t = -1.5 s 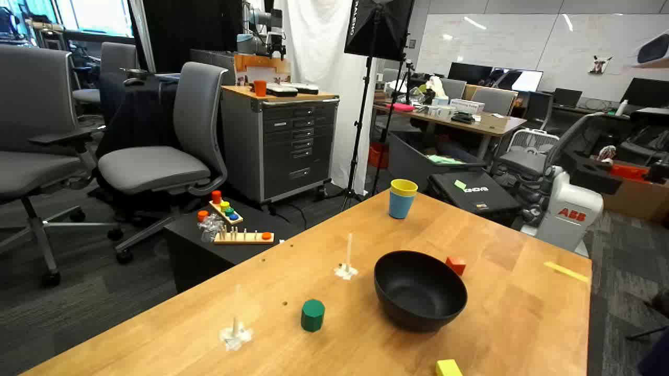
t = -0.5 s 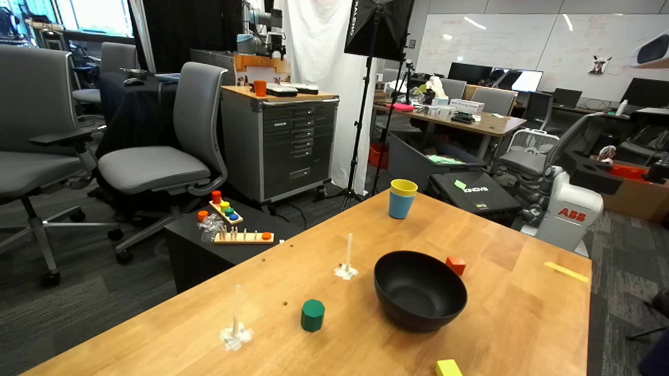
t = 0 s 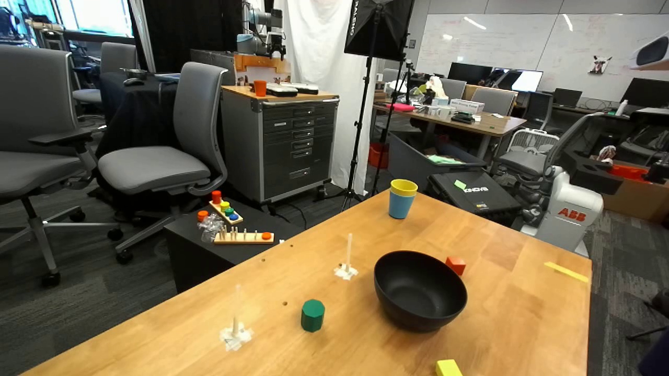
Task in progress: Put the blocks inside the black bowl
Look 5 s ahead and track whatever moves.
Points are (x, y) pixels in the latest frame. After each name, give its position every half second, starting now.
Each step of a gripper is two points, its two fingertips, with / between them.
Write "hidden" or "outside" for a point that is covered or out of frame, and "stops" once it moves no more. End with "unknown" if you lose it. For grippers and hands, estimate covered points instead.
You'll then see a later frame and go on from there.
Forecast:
gripper: outside outside (601, 281)/(589, 295) (565, 327)/(548, 350) (543, 354)/outside (527, 356)/outside (503, 355)/(467, 367) (488, 366)/outside (476, 370)/outside outside outside

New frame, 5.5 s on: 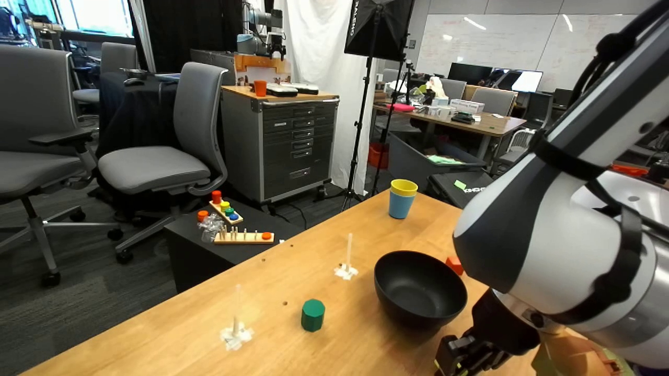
yellow block: (450, 372) (452, 362) (464, 335) (467, 306) (451, 270) (445, 268) (440, 271) (432, 281) (428, 291) (427, 297) (426, 297)
gripper: outside (458, 375)/outside (480, 360)/(468, 368) (479, 300)/(468, 309) (459, 260)/(448, 268) (455, 271)/(444, 278) (448, 273)/(437, 279) (439, 286)/(427, 291) (432, 297)/(420, 301) (434, 294)/(413, 302) (440, 289)/(408, 300)

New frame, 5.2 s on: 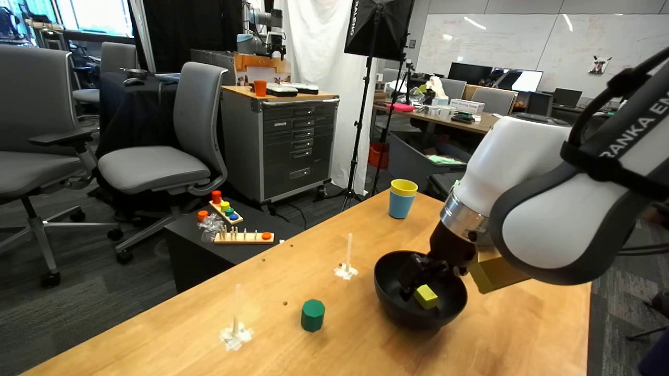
gripper: (438, 288)/(405, 298) (425, 279)/(388, 282) (431, 264)/(389, 259) (446, 273)/(404, 270) (444, 295)/(407, 306) (380, 267)/(343, 282) (347, 280)/(309, 293) (338, 281)/(300, 291) (331, 298)/(290, 307) (322, 308)/(291, 315) (314, 308)/(294, 311)

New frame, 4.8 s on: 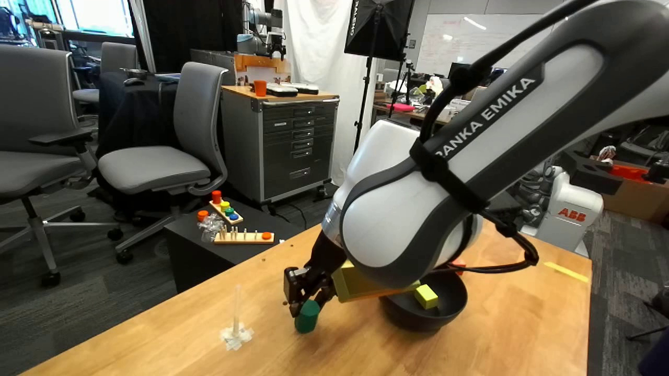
green cylinder block: (307, 316) (306, 306) (326, 247) (355, 201) (392, 213) (413, 255) (419, 283) (419, 301) (414, 305) (408, 309) (405, 312)
gripper: (315, 309)/(295, 313) (312, 301)/(292, 304) (320, 248)/(301, 249) (360, 192)/(343, 194) (399, 204)/(383, 210) (415, 248)/(402, 256) (420, 285)/(407, 294) (419, 303)/(402, 314) (415, 294)/(385, 310) (400, 269)/(367, 280) (410, 225)/(379, 231)

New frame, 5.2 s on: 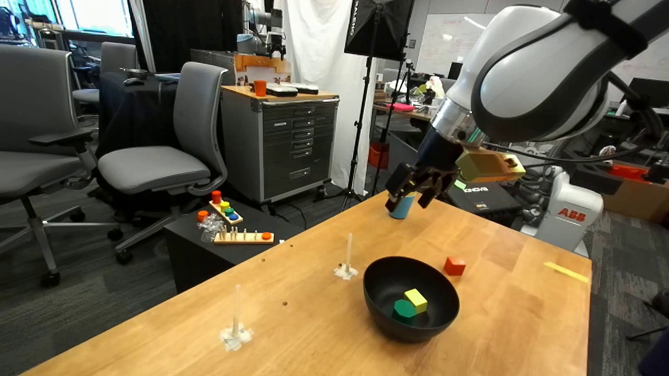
red block: (455, 266) (455, 266) (455, 266) (455, 266) (455, 266) (455, 266) (455, 266) (455, 266) (454, 267) (447, 262) (432, 247)
gripper: (420, 207)/(390, 211) (445, 194)/(414, 197) (465, 209)/(433, 213) (471, 225)/(438, 230) (477, 243)/(444, 247) (480, 255)/(445, 259) (480, 260)/(446, 264) (476, 263)/(443, 268) (461, 269)/(447, 271) (453, 271)/(440, 274) (436, 251)/(423, 254)

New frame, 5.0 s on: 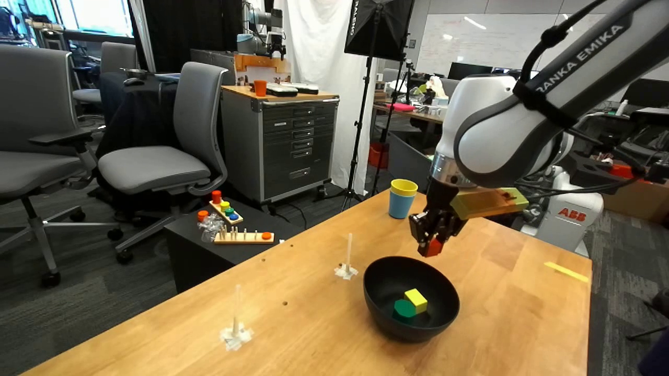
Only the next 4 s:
yellow block: (415, 301) (415, 301) (415, 301) (415, 301) (408, 298) (399, 294) hidden (399, 294) (399, 294)
red block: (432, 247) (422, 247) (423, 276) (429, 306) (424, 310) (419, 314) stops
gripper: (436, 251)/(423, 254) (428, 237)/(415, 240) (425, 286)/(413, 292) (432, 307)/(420, 314) (439, 310)/(419, 323) (440, 305)/(411, 323) (426, 294)/(396, 310) (412, 260)/(381, 274) (426, 233)/(399, 247)

